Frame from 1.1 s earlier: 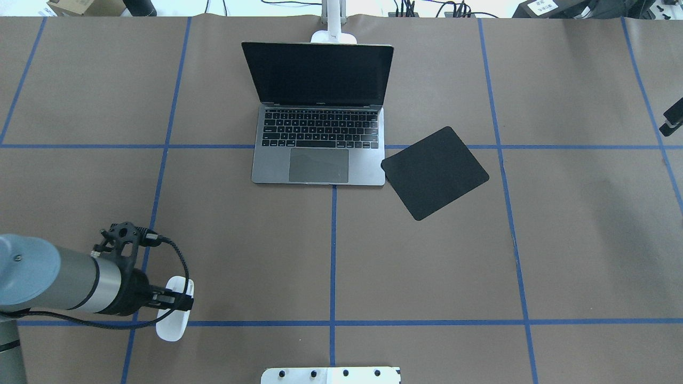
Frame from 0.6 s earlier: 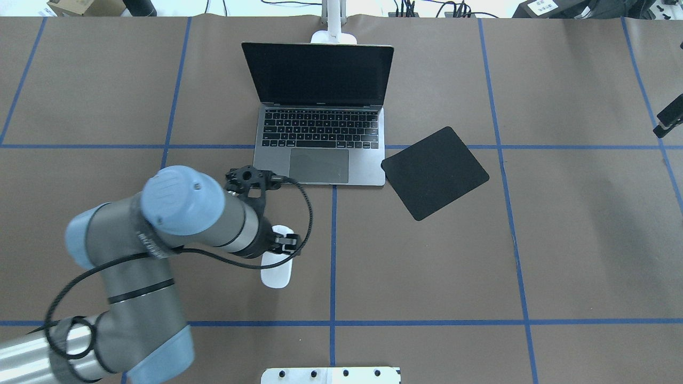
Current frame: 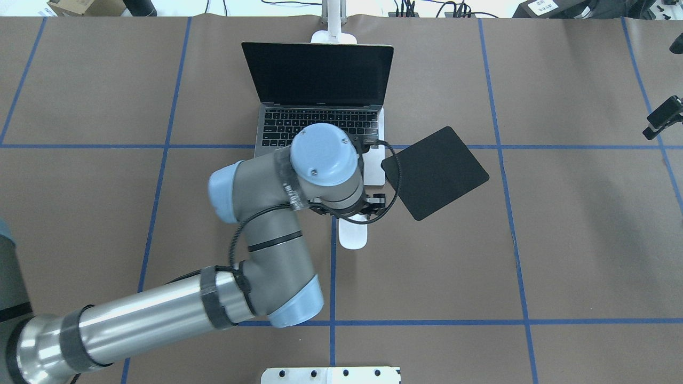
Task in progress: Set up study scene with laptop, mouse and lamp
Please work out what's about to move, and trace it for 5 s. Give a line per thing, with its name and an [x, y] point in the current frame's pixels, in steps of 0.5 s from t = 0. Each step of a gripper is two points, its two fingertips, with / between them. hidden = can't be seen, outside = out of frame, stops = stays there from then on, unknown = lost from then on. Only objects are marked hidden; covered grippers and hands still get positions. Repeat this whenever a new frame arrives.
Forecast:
white computer mouse: [353, 222] [379, 204] [404, 187] [430, 169] [432, 172] [432, 177] stops
robot's left gripper: [344, 210]/[369, 210] [391, 175]/[416, 174] [411, 159]/[435, 158] [416, 157]/[440, 156] [417, 168]/[441, 166] [417, 172]/[442, 170] [416, 167]/[454, 165] [376, 139]/[417, 135] [228, 115]/[266, 118] [59, 92]/[93, 104] outside/[10, 110]
robot's right gripper: [648, 137]/outside [643, 139]/[679, 131] [640, 140]/[676, 132] [638, 139]/[674, 132] [637, 140]/[673, 133] [636, 141]/[672, 134] [635, 140]/[671, 133] [633, 135]/[669, 127] [634, 130]/[670, 121] [637, 123]/[675, 113] [651, 119]/outside

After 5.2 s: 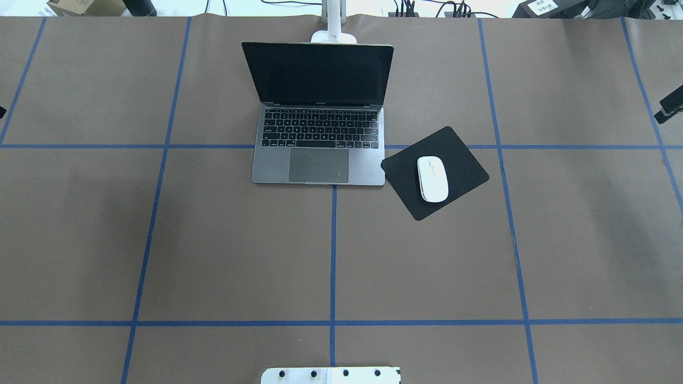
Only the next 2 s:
robot's left gripper: outside/[1, 113] outside outside outside outside
robot's right gripper: [660, 120]/outside [671, 126]/outside [676, 124]/outside outside outside

